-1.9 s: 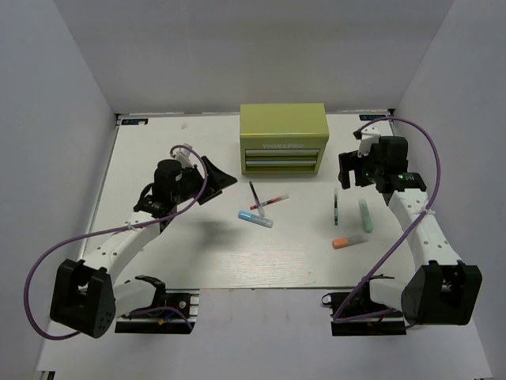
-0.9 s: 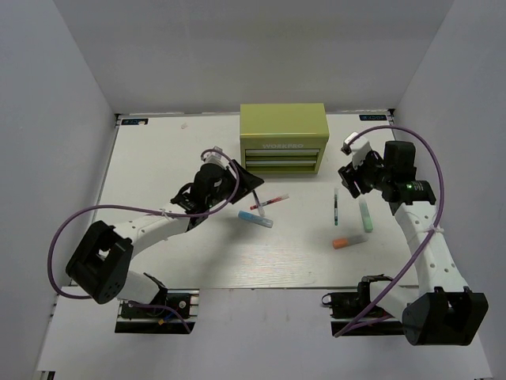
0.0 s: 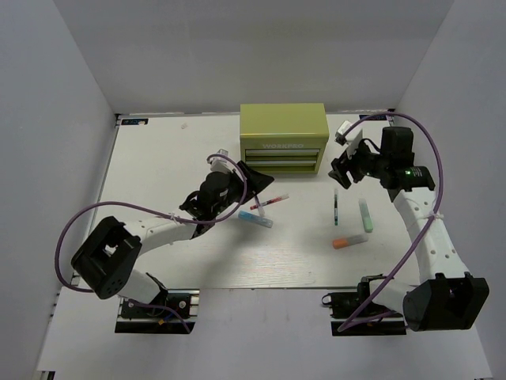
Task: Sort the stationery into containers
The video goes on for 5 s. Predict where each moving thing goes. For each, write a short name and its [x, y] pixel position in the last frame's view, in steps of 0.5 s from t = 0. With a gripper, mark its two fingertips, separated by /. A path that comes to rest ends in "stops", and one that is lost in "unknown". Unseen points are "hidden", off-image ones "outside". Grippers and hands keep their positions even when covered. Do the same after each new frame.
robot's left gripper: [260, 187]/[273, 179] [264, 186]/[275, 178] [267, 173]/[276, 164] [272, 170]/[280, 160] [270, 164]/[276, 154] [270, 159]/[275, 150] [274, 155]/[276, 147] [274, 155]/[276, 148] [275, 152]/[276, 148] stops
robot's right gripper: [328, 173]/[341, 156] [310, 172]/[315, 151] [302, 155]/[307, 134] [300, 144]/[306, 125] [300, 138]/[304, 127] stops

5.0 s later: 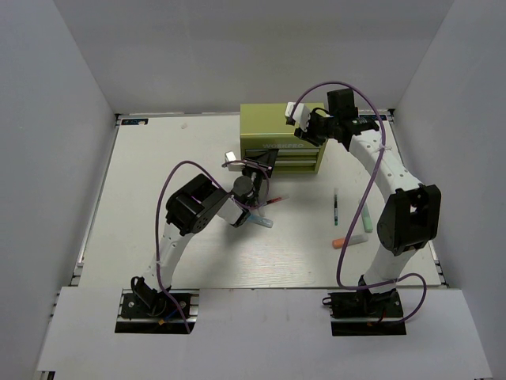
robot's left gripper: [275, 150]/[275, 148] [271, 155]/[272, 154] [268, 173]/[268, 172] [272, 167]/[278, 162] [277, 151]/[283, 146] [275, 151]/[280, 146] [276, 152]/[279, 148] stops

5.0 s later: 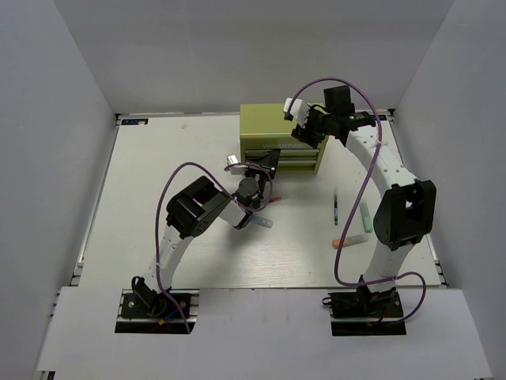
orange highlighter: [350, 241] [350, 241] [350, 241] [350, 241] [350, 241] [350, 241] [350, 241] [350, 241] [350, 241] [348, 238] [314, 177]
robot's left gripper: [276, 151]/[277, 150] [276, 155]/[277, 154] [277, 165]/[277, 163] [271, 178]/[274, 173] [266, 186]/[272, 179] [247, 195]/[262, 187] [224, 223]/[243, 213] [223, 230]/[245, 220] [226, 233]/[248, 223] [229, 233]/[250, 221] [237, 235]/[256, 222]
robot's right gripper: [300, 140]/[305, 125] [300, 140]/[305, 125] [300, 140]/[305, 125] [300, 144]/[308, 122] [307, 158]/[316, 134] [316, 217]/[315, 196] [329, 234]/[327, 215] [342, 252]/[340, 233] [343, 251]/[341, 234] [342, 249]/[340, 242] [301, 170]/[301, 162]

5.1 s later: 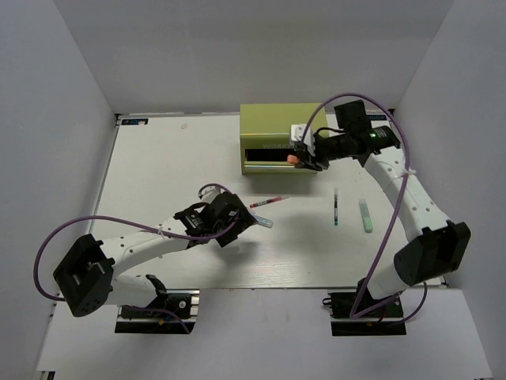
orange highlighter: [306, 162] [290, 148] [290, 153] hidden hidden hidden hidden hidden hidden hidden hidden
blue highlighter: [255, 219] [255, 219] [255, 219] [255, 219] [255, 219] [253, 220] [250, 222] [250, 210] [281, 160] [288, 147] [289, 146]
robot's left gripper: [237, 236]/[256, 222] [239, 234]/[257, 219] [240, 236]/[257, 221] [252, 228]/[265, 217] [258, 227]/[270, 217] [254, 228]/[261, 219] [253, 232]/[257, 228] [251, 217]/[255, 211] [286, 163]/[290, 158] [292, 150]/[294, 144] [292, 150]/[294, 143]
robot's right gripper: [294, 165]/[294, 158] [277, 151]/[278, 144] [279, 158]/[281, 147] [292, 153]/[293, 150] [316, 175]/[317, 173] [319, 182]/[326, 174] [317, 190]/[332, 173] [320, 196]/[332, 182] [332, 192]/[333, 191] [340, 193]/[341, 192] [342, 193]/[344, 191]

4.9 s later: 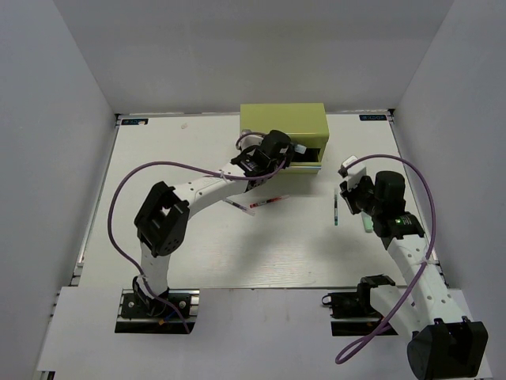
green highlighter: [365, 215] [365, 215] [365, 215] [365, 215] [365, 215] [366, 218] [346, 166] [304, 152] [288, 151] [279, 159] [277, 160]
robot's left gripper: [292, 149]/[294, 143] [290, 155]/[295, 139] [278, 179]/[288, 163] [234, 220]/[253, 205] [229, 224]/[248, 209] [228, 226]/[247, 210] [228, 228]/[246, 212] [229, 230]/[247, 213] [227, 234]/[245, 216] [230, 231]/[246, 215] [237, 217]/[251, 204]
robot's right gripper: [342, 193]/[343, 191] [339, 196]/[347, 190] [343, 203]/[357, 198] [357, 207]/[375, 205] [361, 211]/[374, 209] [363, 213]/[369, 211] [343, 165]/[346, 159] [294, 152]/[294, 144] [283, 154]/[284, 142] [283, 151]/[283, 151] [287, 174]/[287, 174]

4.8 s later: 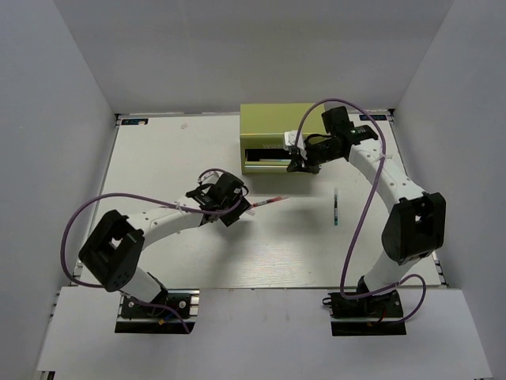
robot's left gripper: [238, 217]/[249, 207] [238, 216]/[254, 203] [249, 199]/[261, 187] [261, 181]/[267, 174] [265, 171]/[270, 162] [269, 165]/[273, 156] [272, 161]/[274, 157] [274, 173]/[275, 169] [270, 182]/[275, 170] [272, 182]/[279, 171] [248, 205]/[265, 195]
robot's right gripper: [286, 170]/[286, 170] [287, 171]/[287, 171] [291, 154]/[291, 154] [291, 171]/[297, 157] [302, 181]/[311, 165] [308, 182]/[319, 167] [313, 188]/[323, 174] [314, 191]/[330, 173] [323, 192]/[336, 185] [326, 205]/[341, 202] [332, 205]/[339, 204]

